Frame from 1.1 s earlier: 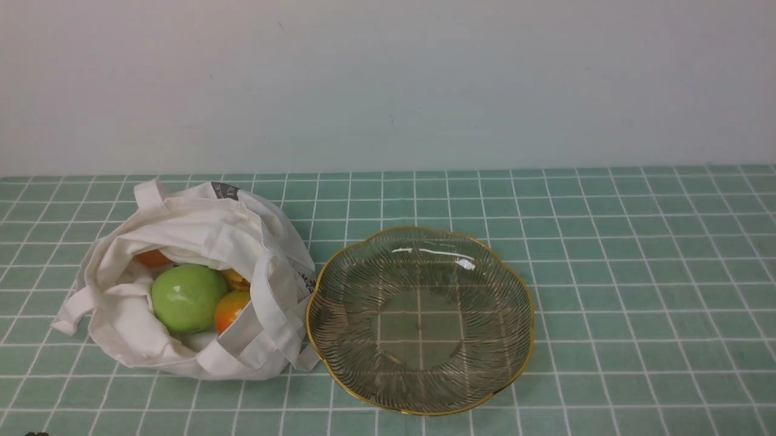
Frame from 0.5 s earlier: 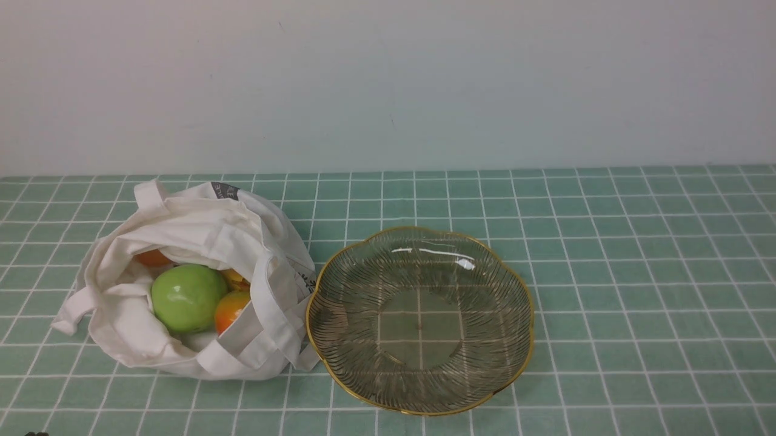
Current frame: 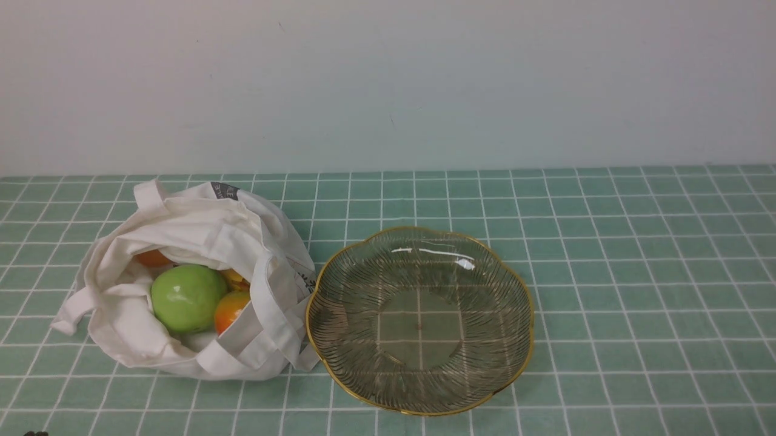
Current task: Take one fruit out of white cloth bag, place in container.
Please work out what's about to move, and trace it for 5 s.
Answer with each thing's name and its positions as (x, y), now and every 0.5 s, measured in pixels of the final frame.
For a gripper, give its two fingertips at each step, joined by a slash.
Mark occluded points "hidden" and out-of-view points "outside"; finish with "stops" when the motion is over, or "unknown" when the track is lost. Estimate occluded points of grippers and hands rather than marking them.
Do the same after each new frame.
green apple: (189, 299) (189, 299) (189, 299) (190, 300) (191, 302) (191, 304) (188, 308) (183, 287) (259, 265) (421, 327) (416, 349)
robot's left gripper: outside (12, 376)/(12, 376) outside (145, 296)/(146, 296) (143, 254)/(198, 257) (160, 286)/(220, 292) (176, 279)/(228, 285) (144, 262)/(202, 271) (238, 217)/(298, 233) (395, 310)/(449, 329) (392, 307)/(449, 329)

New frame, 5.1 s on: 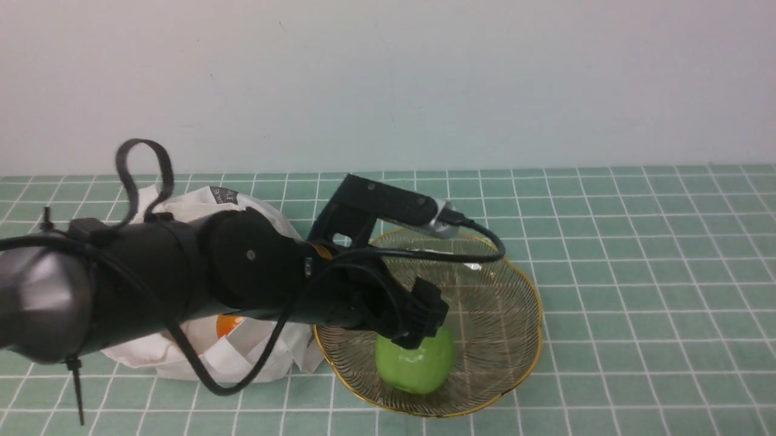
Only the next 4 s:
green apple: (415, 355) (409, 326) (399, 350) (376, 342) (379, 343) (388, 347) (388, 346) (383, 342) (378, 339)
robot's left gripper: (386, 291)/(443, 314) (279, 169)/(289, 171) (24, 234)/(24, 234) (26, 330)/(26, 330) (39, 431)/(39, 431) outside stops

